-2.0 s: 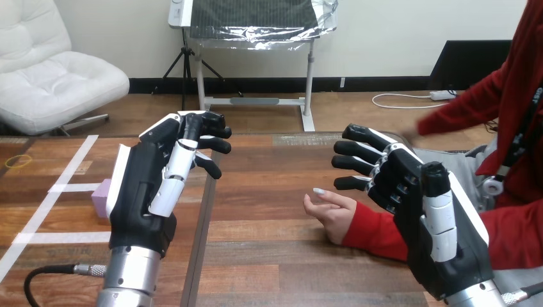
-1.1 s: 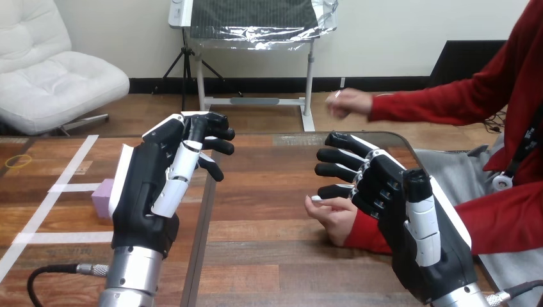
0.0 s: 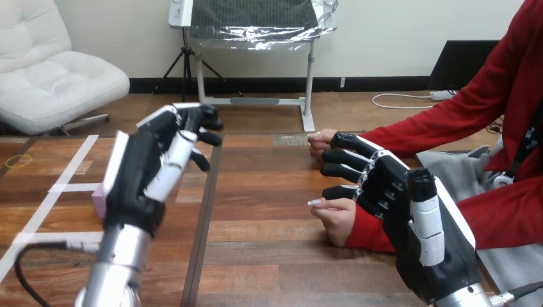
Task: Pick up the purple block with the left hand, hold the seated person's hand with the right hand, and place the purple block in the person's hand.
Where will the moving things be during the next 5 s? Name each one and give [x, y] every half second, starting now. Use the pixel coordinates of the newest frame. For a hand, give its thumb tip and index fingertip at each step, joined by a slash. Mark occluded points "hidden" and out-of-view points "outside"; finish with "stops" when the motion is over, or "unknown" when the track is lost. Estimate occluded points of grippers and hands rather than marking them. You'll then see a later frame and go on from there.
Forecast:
left robot hand: [196, 109]/[216, 114] [192, 87]/[202, 90] [202, 84]/[204, 75] [210, 96]/[201, 78] [218, 114]/[203, 93] [222, 132]/[202, 109] [216, 139]/[194, 114] [196, 143]/[171, 116] [184, 148]/[157, 120] [176, 155]/[149, 126] [168, 162]/[141, 132]
right robot hand: [420, 171]/[332, 140] [418, 174]/[331, 144] [416, 176]/[330, 148] [415, 179]/[331, 151] [416, 180]/[333, 153] [417, 180]/[334, 152] [417, 179]/[332, 150] [418, 178]/[332, 148] stops

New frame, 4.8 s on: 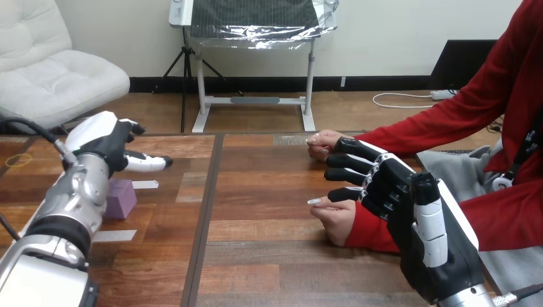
left robot hand: [171, 161]/[143, 131] [165, 164]/[137, 132] [163, 170]/[135, 138] [161, 177]/[133, 145] [160, 182]/[132, 151] [159, 188]/[131, 158] [158, 192]/[130, 162] [156, 195]/[128, 164] [153, 198]/[126, 166] [151, 199]/[126, 168] [148, 202]/[126, 170]

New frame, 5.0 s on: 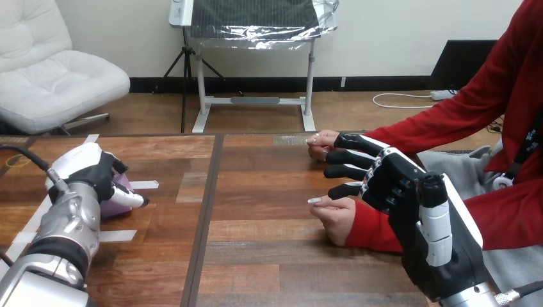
purple block: [113, 195] [114, 195] [114, 196] [119, 199] [129, 204] [137, 209] [141, 210] [139, 209] [129, 203] [124, 201] [123, 200]
left robot hand: [148, 202]/[126, 170] [148, 202]/[127, 170] [147, 203]/[128, 171] [149, 200]/[130, 171] [152, 199]/[135, 172] [156, 198]/[140, 174] [158, 198]/[142, 176] [157, 198]/[141, 174] [156, 200]/[137, 166] [164, 195]/[137, 161] [168, 190]/[139, 160]

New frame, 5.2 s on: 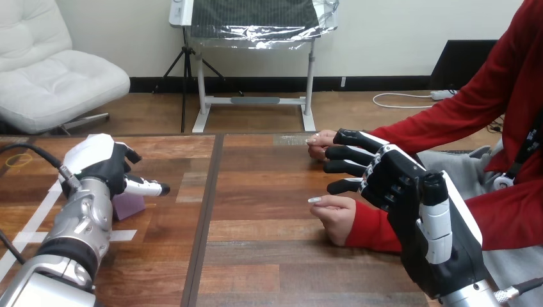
left robot hand: [169, 188]/[139, 160] [171, 187]/[143, 163] [171, 185]/[142, 159] [169, 181]/[136, 146] [171, 178]/[133, 138] [173, 179]/[132, 140] [175, 184]/[133, 143] [174, 193]/[131, 152] [174, 201]/[131, 160] [177, 208]/[133, 171] [183, 210]/[138, 178]

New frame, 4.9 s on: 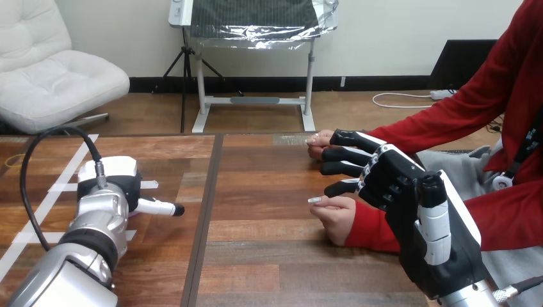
left robot hand: [183, 210]/[137, 178] [183, 208]/[138, 178] [183, 205]/[140, 180] [182, 203]/[143, 184] [178, 198]/[144, 186] [177, 192]/[148, 182] [176, 184]/[150, 176] [175, 175]/[150, 168] [173, 166]/[150, 160] [172, 163]/[149, 155] [172, 174]/[141, 155]

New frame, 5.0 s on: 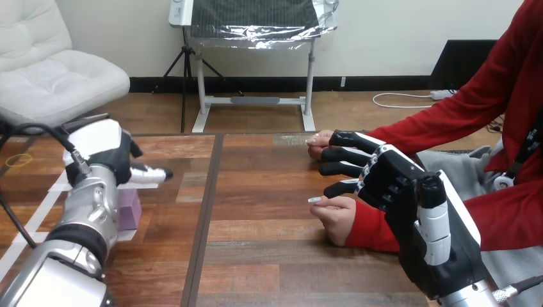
left robot hand: [172, 174]/[141, 155] [173, 181]/[133, 148] [173, 185]/[130, 148] [170, 189]/[127, 152] [170, 195]/[127, 159] [170, 201]/[128, 165] [172, 207]/[130, 172] [175, 212]/[134, 177] [173, 214]/[133, 180] [170, 217]/[133, 182] [168, 218]/[132, 183]

